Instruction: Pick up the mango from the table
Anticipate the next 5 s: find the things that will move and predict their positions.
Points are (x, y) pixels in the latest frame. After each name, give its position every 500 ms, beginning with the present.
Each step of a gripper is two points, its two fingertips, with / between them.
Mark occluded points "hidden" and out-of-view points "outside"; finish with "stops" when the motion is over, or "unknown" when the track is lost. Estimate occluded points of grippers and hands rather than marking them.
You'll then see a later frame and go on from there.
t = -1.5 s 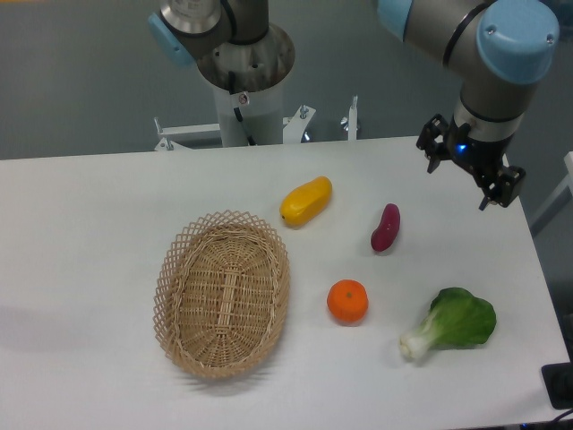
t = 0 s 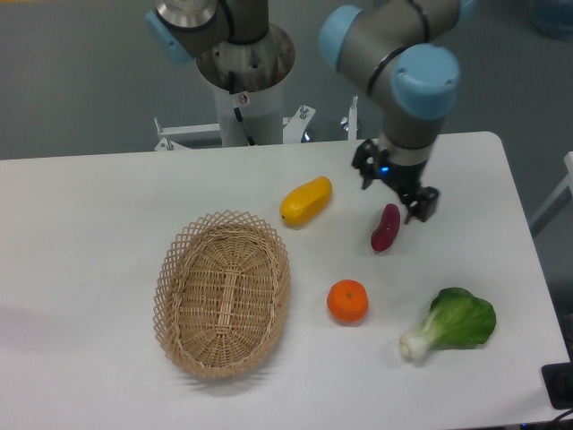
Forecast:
yellow mango: (306, 201) (306, 201) (306, 201) (306, 201) (306, 201) (306, 201) (307, 201) (313, 205) (332, 213) (361, 223) (389, 234)
gripper: (406, 218)/(366, 186) (341, 209)/(307, 179) (317, 208)/(287, 177) (312, 211)/(283, 181) (312, 212)/(283, 183) (309, 214)/(285, 189) (306, 213)/(289, 194) (308, 214)/(294, 199) (334, 226)/(318, 212) (370, 241)/(349, 229) (401, 238)/(374, 228)

